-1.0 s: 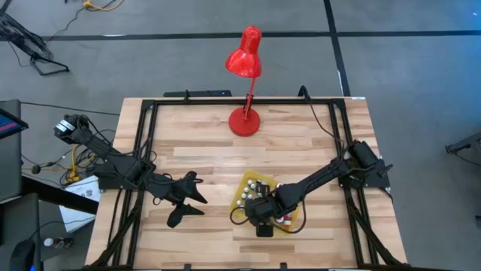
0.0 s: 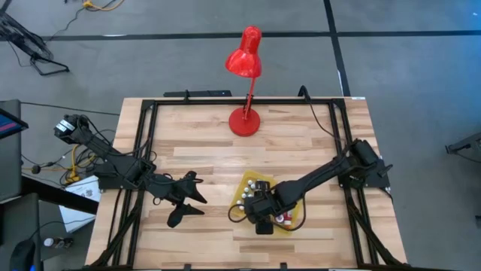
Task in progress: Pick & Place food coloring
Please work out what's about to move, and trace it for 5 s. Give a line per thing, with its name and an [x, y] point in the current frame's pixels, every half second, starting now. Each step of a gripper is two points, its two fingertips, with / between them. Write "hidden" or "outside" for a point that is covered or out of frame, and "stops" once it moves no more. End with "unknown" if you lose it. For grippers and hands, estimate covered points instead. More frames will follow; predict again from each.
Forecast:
robot's left gripper: [208, 203]/[205, 213] [206, 197]/[203, 207] [196, 157]/[196, 168] [187, 144]/[188, 154] [177, 139]/[178, 149] [183, 145]/[184, 154] [190, 154]/[190, 163] [192, 157]/[192, 166] [192, 163]/[193, 172] [191, 161]/[192, 170] [184, 144]/[186, 151]
robot's right gripper: [254, 215]/[254, 205] [274, 190]/[271, 180] [287, 157]/[287, 152] [290, 149]/[291, 144] [291, 149]/[292, 145] [292, 145]/[293, 141] [292, 146]/[293, 142] [292, 146]/[293, 142] [293, 145]/[294, 141] [307, 131]/[309, 127] [323, 110]/[325, 108]

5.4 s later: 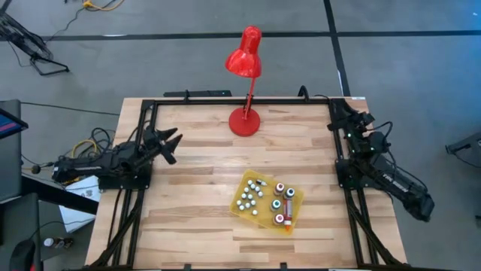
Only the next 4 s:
robot's left gripper: [178, 130]/[183, 135] [171, 119]/[176, 124] stops

